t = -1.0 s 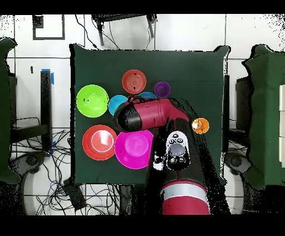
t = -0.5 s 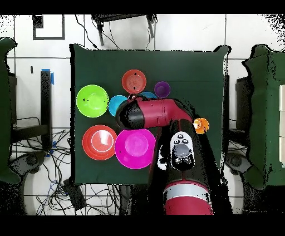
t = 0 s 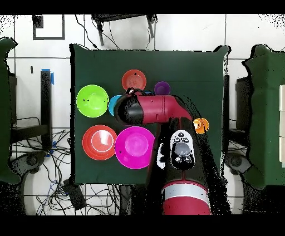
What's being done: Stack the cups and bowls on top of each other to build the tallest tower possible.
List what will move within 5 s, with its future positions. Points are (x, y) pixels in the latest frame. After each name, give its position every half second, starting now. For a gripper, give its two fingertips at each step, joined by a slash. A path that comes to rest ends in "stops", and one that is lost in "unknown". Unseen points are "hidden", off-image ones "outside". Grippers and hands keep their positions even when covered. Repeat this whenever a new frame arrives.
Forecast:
gripper: (140, 90)/(149, 93) (129, 86)/(138, 89) (112, 89)/(121, 91) (106, 96)/(115, 98) (109, 99)/(117, 102) (112, 99)/(120, 102) (112, 97)/(120, 100) (113, 97)/(121, 99) (119, 93)/(127, 96) (122, 92)/(129, 98) (126, 94)/(133, 100)

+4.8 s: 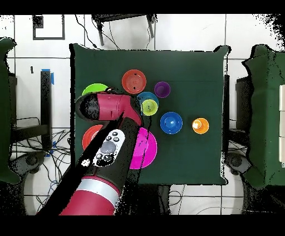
gripper: (123, 93)/(130, 99) (128, 96)/(135, 102) (129, 99)/(135, 105) (124, 101)/(130, 106) (124, 100)/(130, 106) (124, 99)/(130, 105) (123, 94)/(129, 100) (122, 92)/(128, 97) (124, 92)/(130, 98) (123, 92)/(129, 98) (118, 92)/(124, 97)

